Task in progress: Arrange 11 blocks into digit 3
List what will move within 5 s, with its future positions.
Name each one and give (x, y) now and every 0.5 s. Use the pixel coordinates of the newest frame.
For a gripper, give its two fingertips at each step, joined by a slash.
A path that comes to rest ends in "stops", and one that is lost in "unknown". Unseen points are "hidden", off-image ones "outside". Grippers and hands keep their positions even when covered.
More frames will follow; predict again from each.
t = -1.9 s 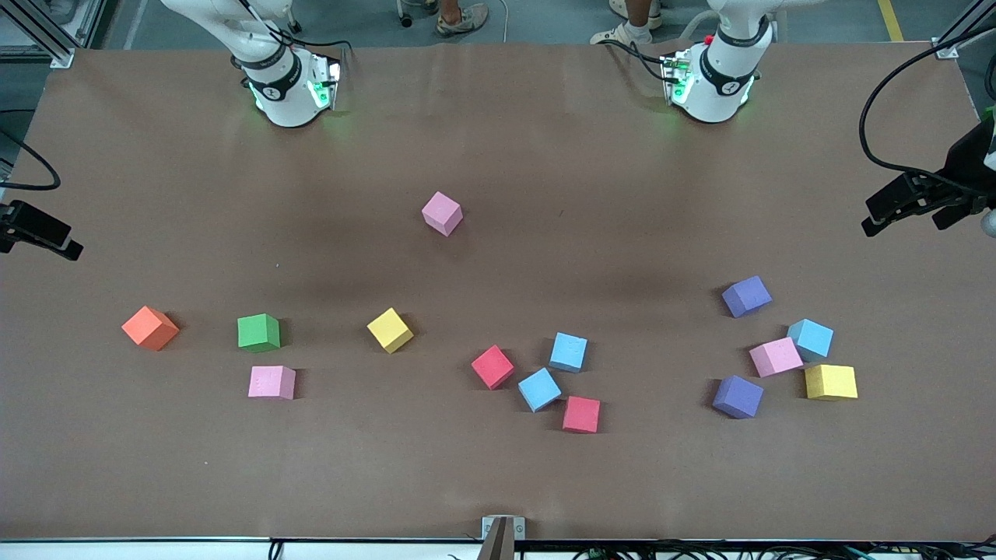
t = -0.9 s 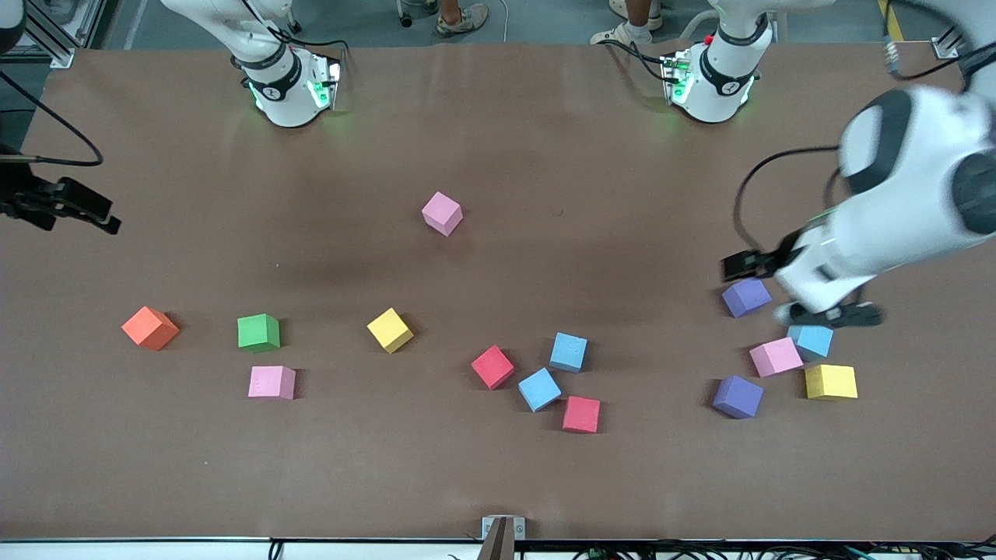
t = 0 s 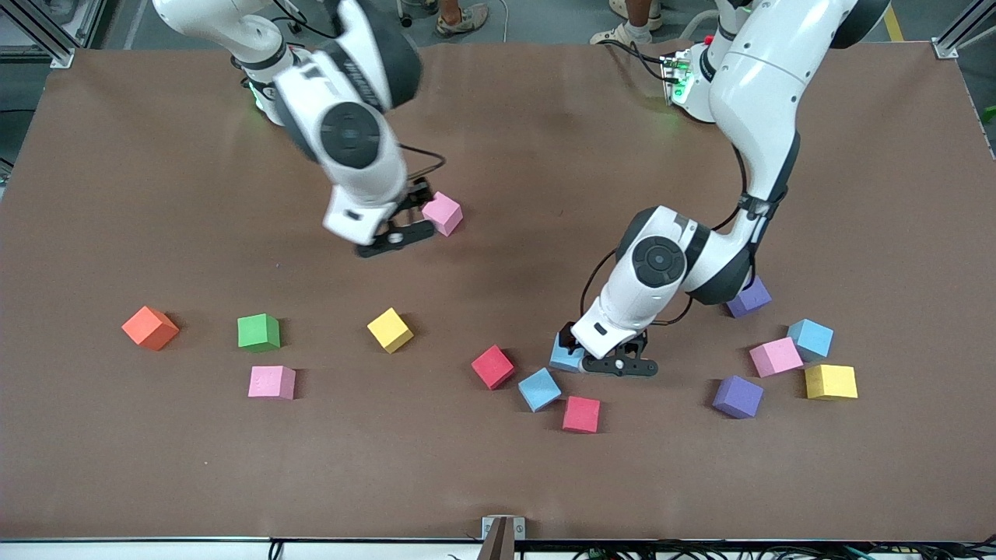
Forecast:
light blue cube: (568, 352) (568, 352) (568, 352) (568, 352) (574, 358) (601, 351) (612, 321) (621, 302) stops
robot's left gripper: (570, 352)/(614, 355) (548, 344)/(592, 348) (552, 349)/(594, 353) (556, 353)/(585, 354) (570, 363)/(582, 363) (598, 349)/(606, 347) (614, 319)/(620, 314) (622, 303)/(624, 296) stops
robot's right gripper: (372, 221)/(419, 205) (413, 218)/(451, 193) (426, 208)/(449, 176) (434, 203)/(452, 169) (436, 210)/(454, 177) (437, 215)/(455, 182) (436, 212)/(454, 179) (433, 214)/(450, 180) (434, 217)/(450, 185) stops

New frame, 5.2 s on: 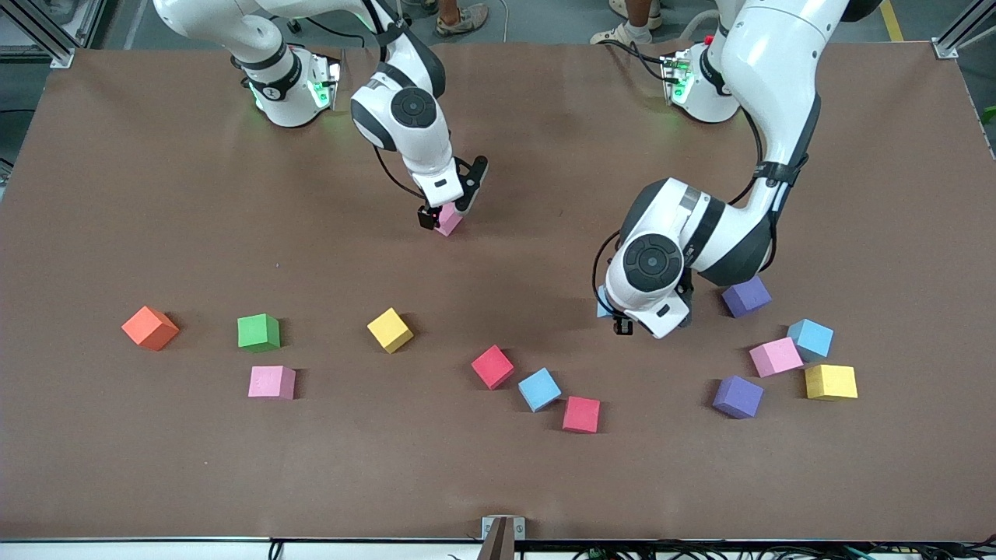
pink cube: (442, 213) (442, 213) (442, 213) (443, 214) (438, 228) (410, 256) (373, 271) (341, 274) (328, 272) (333, 264) (343, 255)
light blue cube: (616, 303) (616, 303) (616, 303) (616, 303) (616, 303) (616, 303) (603, 297) (576, 284) hidden (490, 230) (484, 212)
robot's left gripper: (617, 306)/(617, 299) (618, 306)/(618, 299) (618, 306)/(618, 299) (618, 306)/(618, 299) (618, 305)/(618, 298) (618, 305)/(618, 298) (618, 305)/(618, 298) (596, 294)/(596, 287) (517, 259)/(516, 255) (489, 228)/(488, 224) (484, 211)/(484, 207)
robot's right gripper: (436, 225)/(451, 192) (429, 224)/(446, 192) (429, 224)/(448, 193) (435, 226)/(450, 201) (438, 234)/(451, 217) (393, 263)/(417, 255) (366, 259)/(390, 265) (327, 268)/(350, 279) (317, 265)/(338, 280) (323, 257)/(337, 278) (335, 246)/(344, 269)

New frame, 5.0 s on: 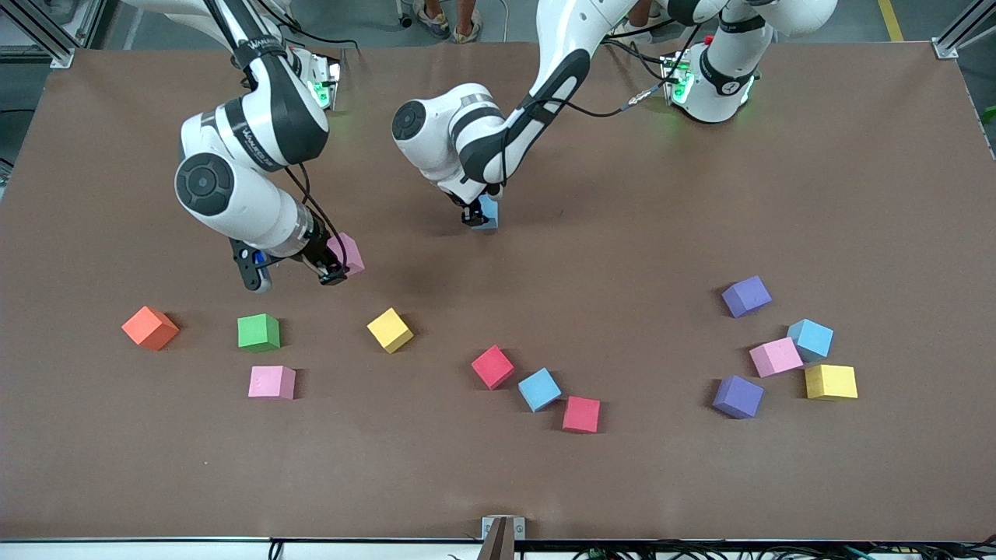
pink cube: (342, 257) (349, 243) (346, 243) (346, 244) (346, 244) (346, 243) (349, 239) (362, 235) (372, 230) (393, 218) (423, 200)
light blue cube: (484, 213) (489, 203) (492, 195) (494, 187) (495, 180) stops
robot's left gripper: (483, 212)/(483, 208) (490, 201)/(490, 197) (493, 195)/(493, 192) (493, 188)/(493, 184) (497, 193)/(499, 168) (491, 185)/(493, 151) (496, 183)/(498, 148) (516, 210)/(517, 173) (611, 291)/(622, 247) (707, 337)/(738, 302) (764, 334)/(805, 314)
robot's right gripper: (334, 247)/(344, 270) (348, 231)/(353, 255) (341, 234)/(345, 258) (339, 235)/(343, 259) (338, 235)/(343, 259) (339, 233)/(343, 257) (344, 229)/(348, 253) (361, 224)/(363, 247) (361, 222)/(364, 246) (396, 206)/(396, 228) (424, 189)/(422, 211)

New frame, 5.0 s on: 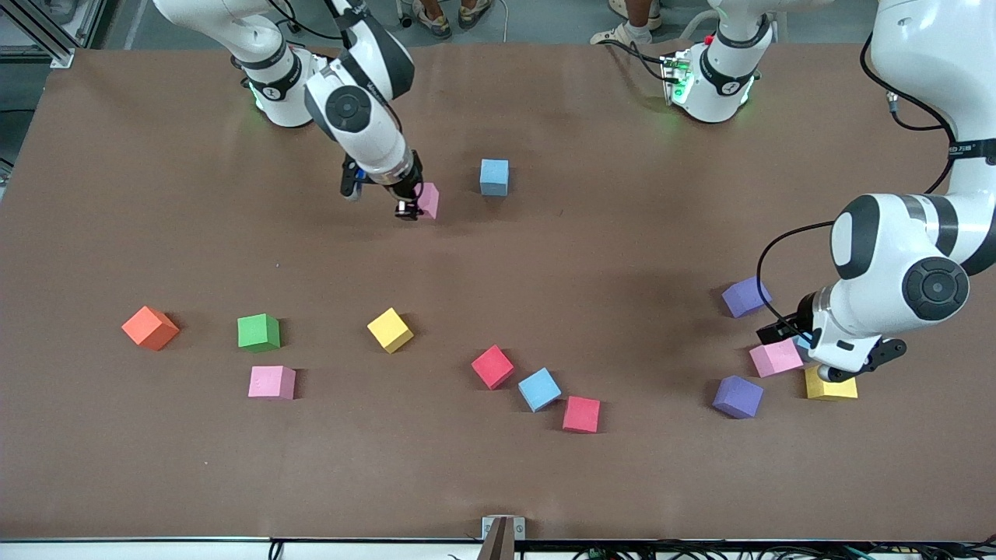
pink cube: (422, 201) (447, 191) (458, 185) stops
purple cube: (745, 296) (745, 296) (745, 296) (740, 295) (717, 294) (638, 259) (554, 212) (530, 191) (524, 176) stops
robot's left gripper: (764, 334)/(806, 314) (735, 322)/(766, 298) (732, 306)/(764, 284) (746, 302)/(761, 291) (730, 300)/(730, 298) (640, 259)/(640, 257) (554, 211)/(554, 209) (529, 190)/(529, 188) (525, 171)/(525, 170) (524, 169)/(524, 168) (528, 177)/(528, 176)
robot's right gripper: (422, 190)/(419, 212) (445, 181)/(442, 202) (458, 174)/(455, 195) stops

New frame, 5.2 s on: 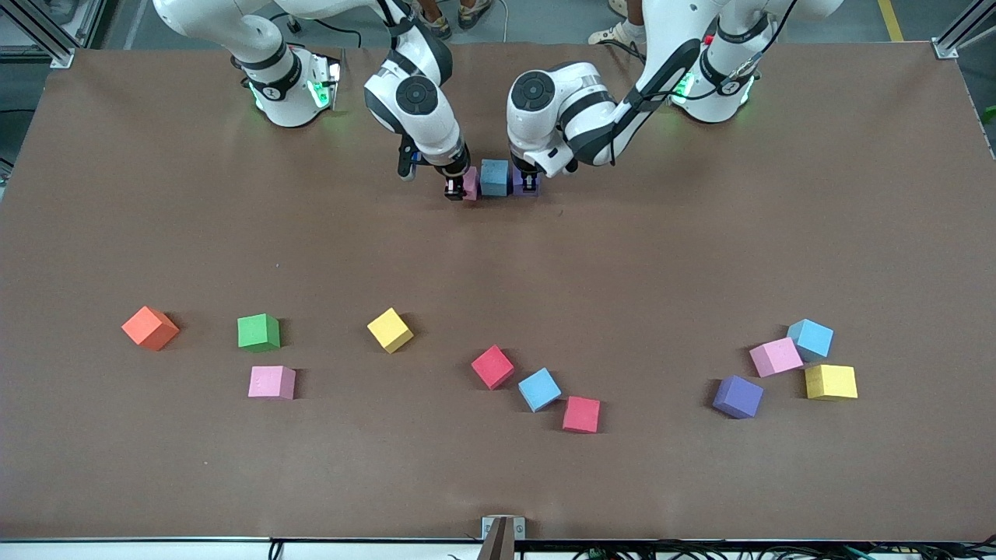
robot's left gripper: (527, 178)/(527, 177) (525, 178)/(525, 177) (524, 178)/(524, 177) (523, 179)/(523, 178) (520, 179)/(521, 178) (519, 179)/(519, 178) (522, 195)/(523, 160) (522, 190)/(524, 154) (565, 252)/(577, 213) (721, 322)/(752, 291) (806, 320)/(849, 304)
robot's right gripper: (463, 174)/(461, 194) (464, 174)/(462, 194) (466, 174)/(464, 194) (464, 172)/(462, 198) (463, 171)/(460, 205) (460, 165)/(457, 199) (459, 161)/(456, 196) (443, 169)/(443, 207) (369, 244)/(384, 282) (347, 304)/(364, 341) (364, 307)/(384, 341)

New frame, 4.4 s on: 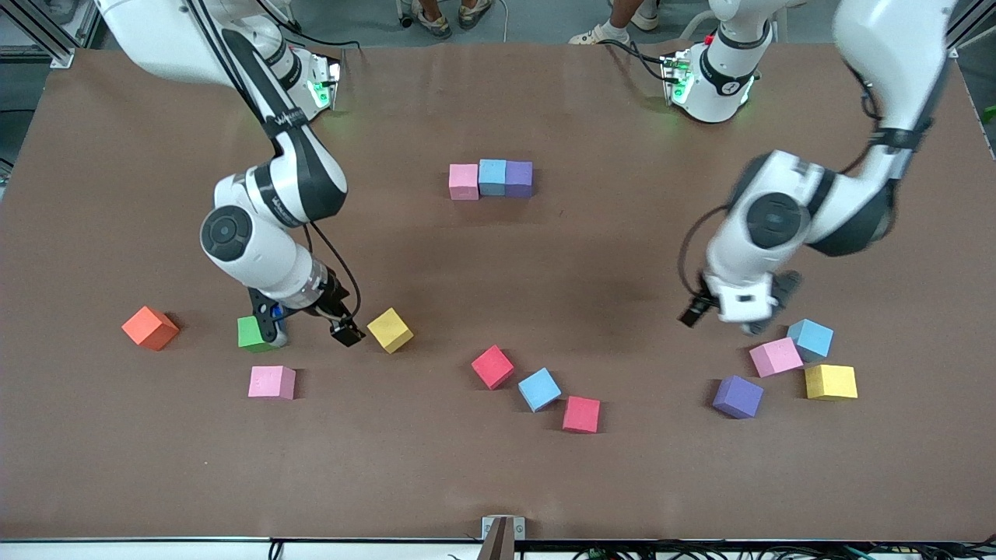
yellow cube: (389, 328) (389, 328) (389, 328) (389, 328) (389, 328) (389, 328) (389, 328) (394, 327) (412, 317) (425, 294) (435, 274)
robot's left gripper: (696, 318)/(723, 284) (806, 320)/(849, 304) (806, 320)/(849, 304) (815, 317)/(861, 306) (815, 316)/(862, 307) (815, 316)/(862, 307) (817, 316)/(866, 311) (818, 316)/(868, 313) (818, 316)/(868, 313) (820, 315)/(870, 316) (865, 330)/(909, 319)
robot's right gripper: (345, 299)/(361, 337) (361, 308)/(381, 343) (357, 311)/(384, 341) (362, 316)/(389, 346) (365, 320)/(392, 349) (369, 318)/(396, 347) (375, 319)/(398, 342) (382, 323)/(397, 338) (401, 314)/(420, 324) (421, 282)/(444, 286) (421, 267)/(443, 267)

